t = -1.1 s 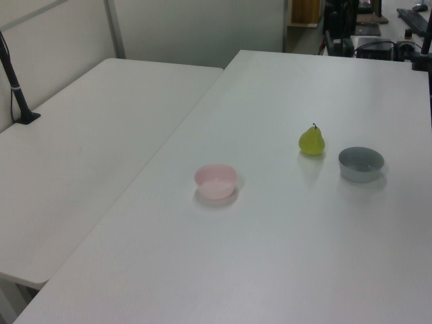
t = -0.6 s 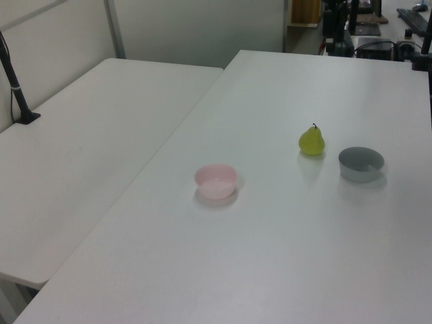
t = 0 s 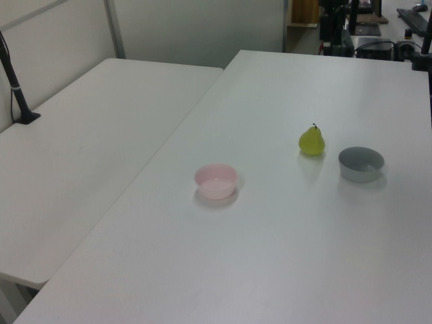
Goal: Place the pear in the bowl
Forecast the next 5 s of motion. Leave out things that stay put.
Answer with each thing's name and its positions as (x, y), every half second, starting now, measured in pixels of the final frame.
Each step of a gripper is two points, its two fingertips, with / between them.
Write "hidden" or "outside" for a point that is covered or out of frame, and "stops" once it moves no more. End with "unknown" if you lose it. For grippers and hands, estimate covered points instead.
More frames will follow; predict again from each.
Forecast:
green pear: (312, 141) (312, 141) (312, 141) (312, 141) (312, 141) (312, 141) (310, 140) (309, 111) (312, 89) (283, 96) (244, 123)
gripper: (337, 45)/(328, 56) (327, 58)/(319, 69) (319, 76)/(313, 90) (320, 108)/(316, 125) (315, 127)/(313, 145) (316, 134)/(315, 152) (314, 136)/(313, 152) (313, 114)/(312, 129) (317, 82)/(316, 97) (291, 94)/(287, 107) (252, 124)/(241, 136)

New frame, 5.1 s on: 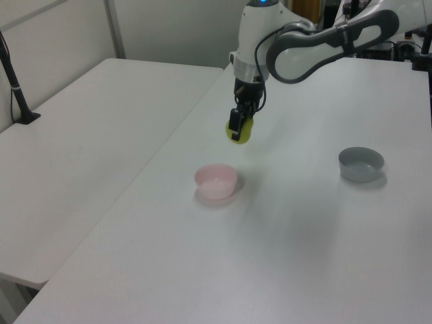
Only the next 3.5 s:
green pear: (239, 128) (222, 144) (222, 164) (222, 172) (215, 176) (208, 180) stops
gripper: (247, 127)/(236, 139) (229, 144)/(216, 156) (230, 161)/(217, 175) (229, 171)/(217, 185) (228, 169)/(214, 185) (223, 151)/(207, 166) (265, 110)/(251, 126) (312, 60)/(299, 73)

